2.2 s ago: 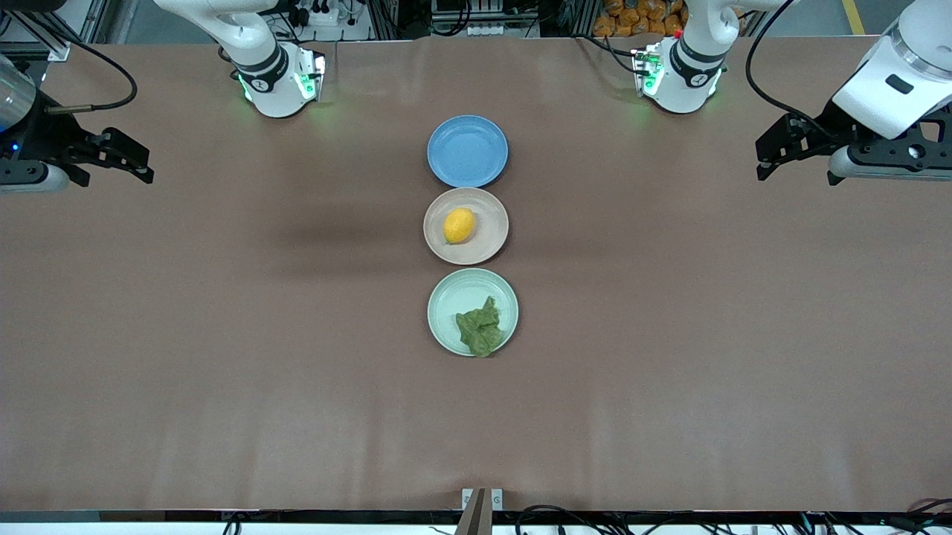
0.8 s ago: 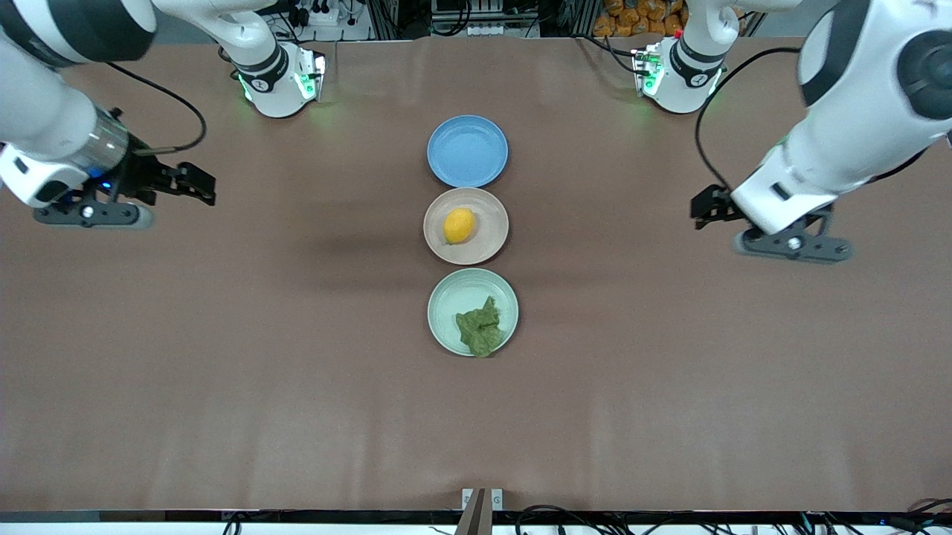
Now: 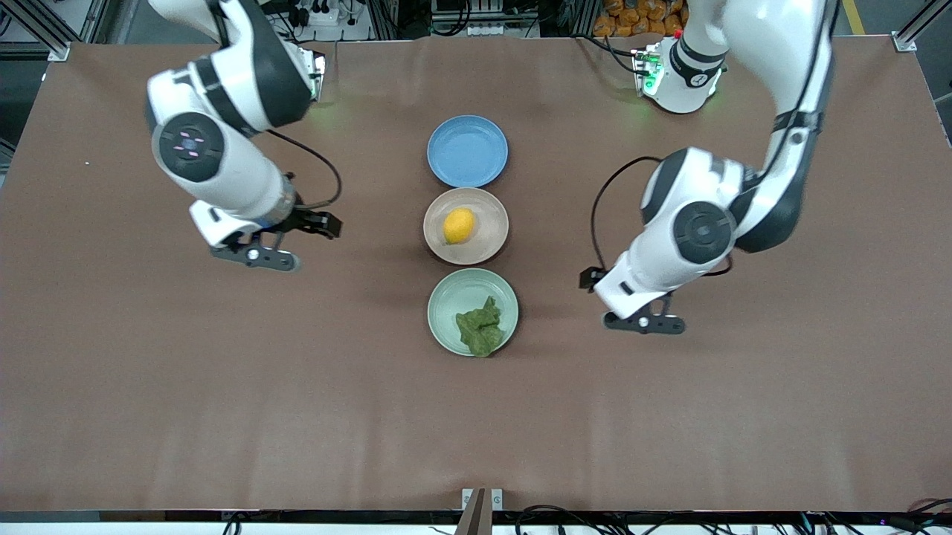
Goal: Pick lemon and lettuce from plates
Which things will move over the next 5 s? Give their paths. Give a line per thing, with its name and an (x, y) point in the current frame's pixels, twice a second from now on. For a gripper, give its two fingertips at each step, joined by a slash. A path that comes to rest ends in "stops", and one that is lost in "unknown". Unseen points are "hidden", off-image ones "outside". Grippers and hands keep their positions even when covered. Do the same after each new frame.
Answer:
yellow lemon: (460, 226) (460, 226) (460, 226) (460, 226) (459, 226) (458, 227) (453, 228) (427, 230) (401, 232) (345, 244) (277, 261)
green lettuce leaf: (479, 328) (479, 328) (479, 328) (479, 329) (477, 332) (473, 334) (470, 333) (479, 338) (489, 342) (503, 347) (529, 350)
light green plate: (473, 312) (473, 312) (473, 312) (473, 312) (471, 313) (466, 314) (454, 317) (456, 322) (457, 326) (465, 330) (480, 332)
robot's left gripper: (593, 288)/(640, 292) (532, 311)/(575, 306) (484, 327)/(522, 316) (468, 330)/(503, 320) (458, 329)/(493, 319) (459, 329)/(487, 322) (470, 328)/(472, 328) (476, 341)/(478, 340) (488, 341)/(490, 340) (502, 342)/(503, 341) (523, 340)/(524, 340)
robot's right gripper: (281, 224)/(328, 233) (366, 232)/(406, 247) (407, 226)/(441, 244) (432, 220)/(463, 237) (446, 212)/(475, 228) (448, 213)/(475, 228) (448, 216)/(471, 229) (447, 221)/(468, 234) (417, 219)/(442, 232) (336, 227)/(365, 236) (262, 251)/(293, 256)

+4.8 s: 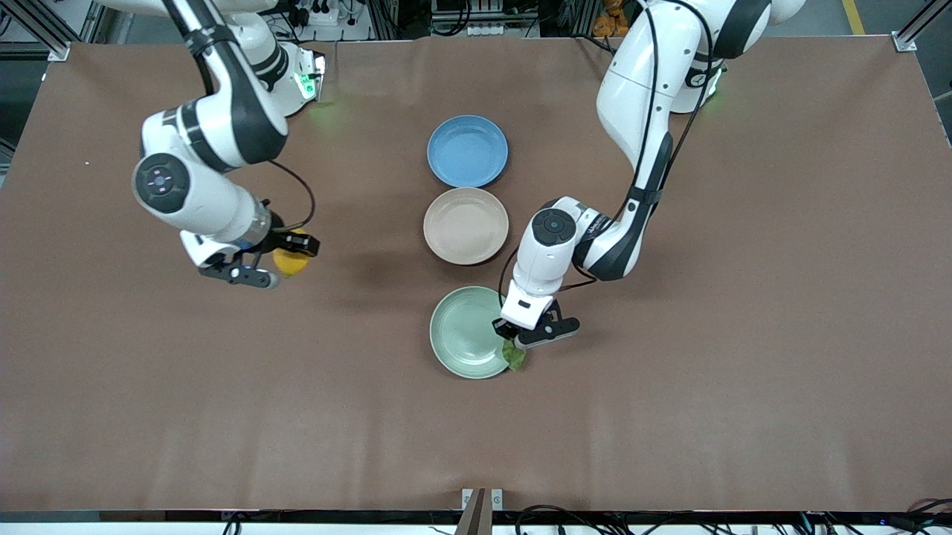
yellow lemon: (292, 257) (255, 267) (248, 273) (254, 287) stops
green lettuce leaf: (515, 349) (551, 352) (600, 348) (665, 333) (685, 326) (688, 324) stops
robot's left gripper: (513, 342)/(515, 341) (545, 340)/(547, 339) (599, 334)/(601, 334) (664, 328)/(667, 328) (673, 319)/(705, 318) (686, 313)/(734, 310) (712, 298)/(764, 295) (776, 248)/(834, 246) (784, 228)/(845, 228) (789, 191)/(852, 193) (790, 188)/(854, 190)
robot's right gripper: (283, 245)/(313, 251) (244, 256)/(275, 259) (236, 263)/(266, 265) (244, 278)/(272, 281) (244, 285)/(272, 288) (239, 286)/(270, 290) (219, 279)/(258, 284) (192, 264)/(235, 270) (163, 244)/(212, 250) (134, 210)/(189, 217) (109, 186)/(166, 193)

